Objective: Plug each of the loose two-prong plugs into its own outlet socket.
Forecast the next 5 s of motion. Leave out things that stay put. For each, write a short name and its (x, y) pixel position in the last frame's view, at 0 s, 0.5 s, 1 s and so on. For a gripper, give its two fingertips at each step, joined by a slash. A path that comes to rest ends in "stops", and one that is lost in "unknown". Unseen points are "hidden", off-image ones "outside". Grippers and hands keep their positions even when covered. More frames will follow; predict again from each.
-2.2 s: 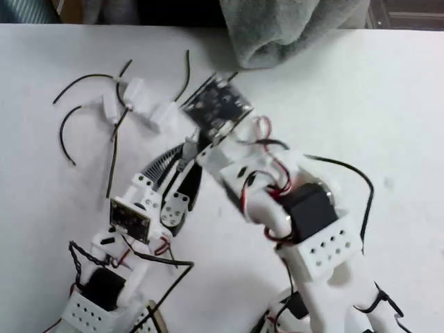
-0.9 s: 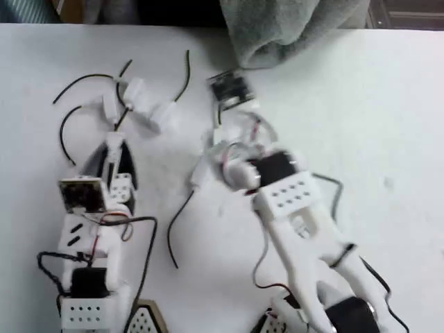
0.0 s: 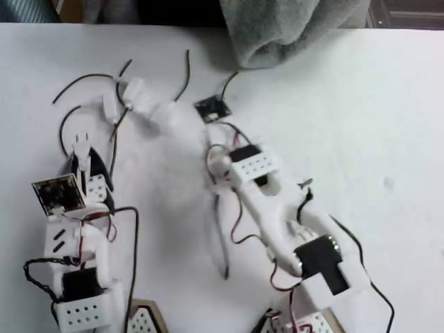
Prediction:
white two-prong plug with black cord: (83, 151) (88, 152) (113, 157) (131, 155) hidden hidden hidden hidden hidden hidden hidden
white outlet socket with black cord: (218, 177) (234, 181) stops
left gripper: (74, 150)/(91, 147) (80, 151)/(96, 149) (105, 155)/(122, 156) (133, 151)/(149, 155) (175, 130)/(190, 136) (214, 145)/(228, 152) (228, 159)/(242, 166) (231, 160)/(245, 168) (226, 159)/(240, 166) (228, 161)/(242, 168) (229, 164)/(243, 171)
right gripper: (214, 175)/(224, 169) (264, 164)/(272, 161) (306, 176)/(313, 175) (331, 198)/(339, 200) (339, 201)/(347, 204) (353, 204)/(360, 207) stops

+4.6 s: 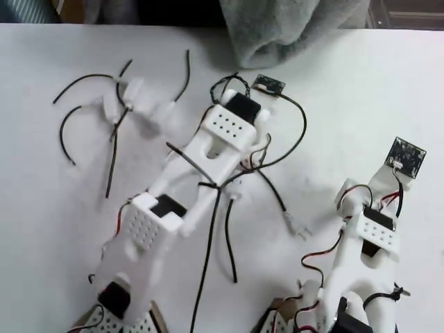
left gripper: (229, 162)/(243, 169) (229, 165)/(243, 172) (228, 170)/(242, 177) (217, 160)/(231, 166) (181, 149)/(195, 154) (157, 142)/(172, 146) (156, 137)/(171, 142) (163, 129)/(178, 136) (204, 127)/(218, 135) (220, 131)/(234, 141) (227, 138)/(244, 149)
right gripper: (356, 203)/(363, 207) (356, 203)/(363, 207) (356, 203)/(363, 207) (356, 203)/(363, 207) (355, 203)/(362, 206) (353, 202)/(360, 206) (352, 202)/(359, 205) (352, 202)/(359, 205) (352, 202)/(359, 205) (351, 199)/(358, 203) (349, 163)/(356, 165)

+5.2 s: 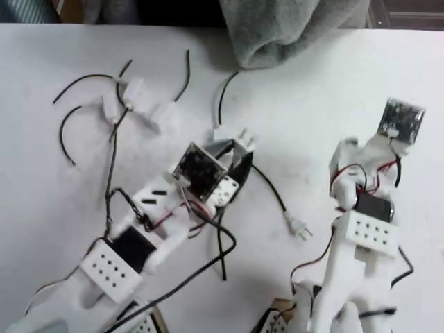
white two-prong plug with black cord: (242, 146) (249, 148) (251, 148) (252, 147) (239, 139) (218, 138) hidden hidden hidden hidden hidden
left gripper: (234, 141)/(252, 153) (242, 144)/(258, 156) (244, 144)/(259, 156) (244, 142)/(260, 154) (232, 134)/(248, 145) (212, 134)/(228, 143) (214, 133)/(228, 142) (221, 143)/(235, 152) (228, 153)/(241, 162) (231, 157)/(243, 167) (230, 158)/(243, 167)
right gripper: (348, 140)/(356, 140) (279, 137)/(287, 134) (254, 147)/(261, 144) (273, 130)/(280, 127) (281, 123)/(288, 121) (333, 173)/(341, 173) (329, 201)/(336, 201) (345, 209)/(352, 210) (361, 216)/(368, 218) (367, 219)/(375, 221) (365, 219)/(372, 221)

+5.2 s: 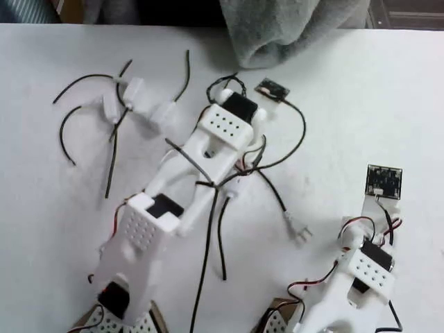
left gripper: (229, 158)/(243, 166) (226, 158)/(240, 166) (230, 161)/(244, 170) (231, 162)/(245, 170) (226, 160)/(240, 168) (227, 162)/(241, 170) (230, 166)/(244, 174) (230, 169)/(243, 177) (229, 170)/(241, 179) (227, 170)/(237, 182) (221, 169)/(228, 184)

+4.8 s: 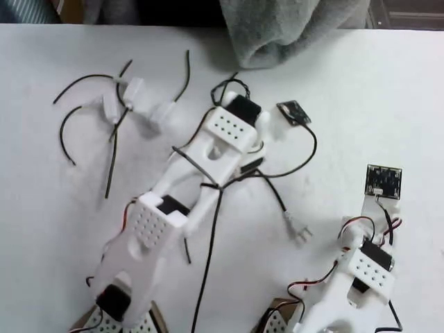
left gripper: (225, 170)/(234, 184) (214, 168)/(219, 183) (219, 171)/(222, 187) (226, 175)/(229, 191) (230, 176)/(233, 194) (234, 173)/(237, 197) (251, 164)/(254, 188) (272, 142)/(276, 167) (312, 71)/(317, 98) (253, 56)/(243, 82) (33, 15)/(66, 25)
right gripper: (363, 219)/(370, 221) (363, 219)/(370, 221) (363, 219)/(370, 221) (363, 219)/(370, 221) (363, 219)/(370, 221) (363, 218)/(370, 221) (361, 218)/(369, 220) (360, 218)/(368, 220) (360, 218)/(368, 220) (340, 213)/(348, 213) (295, 197)/(304, 194)

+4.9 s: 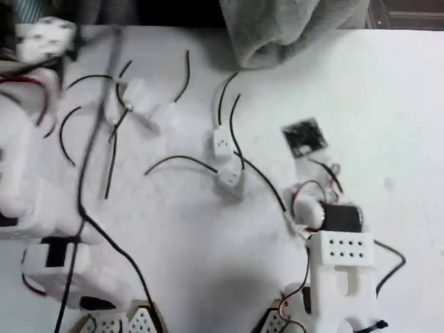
white outlet socket with black cord: (231, 182) (231, 182) (231, 182) (231, 182) (231, 182) (231, 184) (232, 189) (233, 194) (233, 195) hidden hidden
left gripper: (38, 3)/(72, 15) (14, 59)/(41, 65) (48, 123)/(78, 123) (72, 130)/(96, 129) (78, 132)/(101, 130) stops
right gripper: (305, 199)/(314, 196) (255, 189)/(266, 182) (237, 179)/(253, 171) (236, 183)/(253, 175) (236, 183)/(252, 175) (238, 184)/(249, 177) (238, 189)/(249, 183) (239, 195)/(250, 188) (234, 199)/(244, 191) (224, 197)/(233, 188) (223, 190)/(232, 181)

